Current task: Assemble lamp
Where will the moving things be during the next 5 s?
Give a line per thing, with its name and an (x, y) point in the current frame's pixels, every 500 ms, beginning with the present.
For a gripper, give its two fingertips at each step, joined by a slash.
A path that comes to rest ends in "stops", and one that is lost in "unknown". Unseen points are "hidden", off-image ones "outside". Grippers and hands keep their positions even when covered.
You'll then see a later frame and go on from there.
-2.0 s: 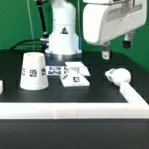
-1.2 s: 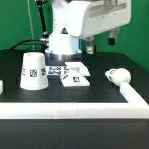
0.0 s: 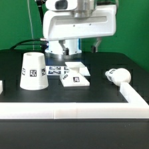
white lamp base: (75, 76) (75, 76) (75, 76) (75, 76) (75, 76) (75, 76) (74, 76) (79, 79) (92, 86) (101, 91) (108, 94)
gripper: (69, 54)/(92, 52) (65, 58)/(87, 55) (65, 58)/(87, 57) (64, 62)/(85, 60) (63, 67)/(83, 65) (63, 69)/(83, 67) (65, 69)/(80, 67) (69, 70)/(85, 69) (81, 77)/(99, 75) (97, 84)/(116, 82) (107, 89)/(128, 87)

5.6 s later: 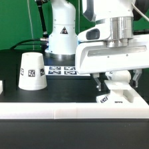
gripper: (104, 90)/(131, 87) (100, 69)/(124, 67) (115, 65)/(133, 61) (115, 65)/(133, 62) (113, 67)/(131, 63) (113, 67)/(131, 63) (111, 66)/(128, 62) (111, 68)/(128, 64) (111, 72)/(129, 68) (112, 79)/(129, 75) (112, 81)/(129, 76)

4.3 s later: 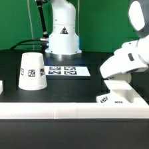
white lamp bulb: (119, 77) (121, 77) (120, 77) (114, 63) (109, 52) (107, 49) (108, 52) (108, 53) (107, 52) (114, 45) (117, 45)
gripper: (112, 77)/(130, 73) (112, 81)/(129, 76) (114, 81)/(128, 77) (110, 73)/(124, 69) (100, 55)/(116, 52) (98, 53)/(114, 49) (100, 54)/(117, 52) (100, 51)/(118, 49) (99, 49)/(118, 49) (103, 42)/(123, 42) (105, 43)/(125, 42)

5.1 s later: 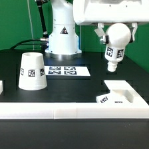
white lamp base: (116, 97) (116, 97) (116, 97) (116, 97) (116, 97) (116, 97) (116, 97) (116, 97) (116, 97) (114, 96) (112, 96)
white lamp bulb: (117, 45) (121, 49) (122, 53) (122, 59) (124, 60) (125, 59) (124, 58) (122, 58) (122, 61) (120, 63) (118, 65)
gripper: (108, 43)/(128, 42) (112, 45)/(133, 44) (113, 51)/(132, 50) (113, 56)/(132, 54) (114, 58)/(134, 57) (116, 56)/(136, 55) (114, 55)/(134, 55) (112, 55)/(132, 55) (114, 57)/(134, 57) (110, 62)/(129, 62) (109, 62)/(129, 62)

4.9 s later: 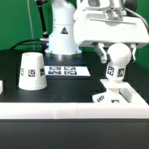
white lamp base: (112, 96) (112, 96) (112, 96) (112, 96) (112, 96) (112, 96) (113, 96) (114, 96) (115, 96) (117, 97) (117, 96)
white lamp bulb: (118, 65) (118, 65) (117, 65) (117, 65) (117, 65) (118, 65) (118, 65) (118, 65) (118, 65) (118, 65) (121, 65)
gripper: (109, 62)/(129, 62) (107, 62)/(131, 62) (105, 58)/(129, 58) (102, 55)/(126, 55) (107, 61)/(130, 58) (107, 61)/(131, 57) (109, 60)/(129, 57) (109, 60)/(130, 57) (107, 59)/(132, 57) (106, 59)/(131, 58) (112, 58)/(131, 58)

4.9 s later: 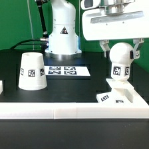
white lamp bulb: (121, 64) (122, 66) (121, 67) (119, 67) (119, 67) (119, 67) (120, 67) (121, 67) (121, 67) (121, 67) (119, 67)
gripper: (111, 58)/(132, 58) (114, 58)/(129, 61) (115, 58)/(131, 61) (111, 60)/(136, 60) (108, 61)/(137, 59) (107, 62)/(134, 57) (110, 63)/(129, 58) (119, 63)/(124, 58) (126, 63)/(120, 59) (123, 63)/(119, 59) (115, 63)/(117, 59)

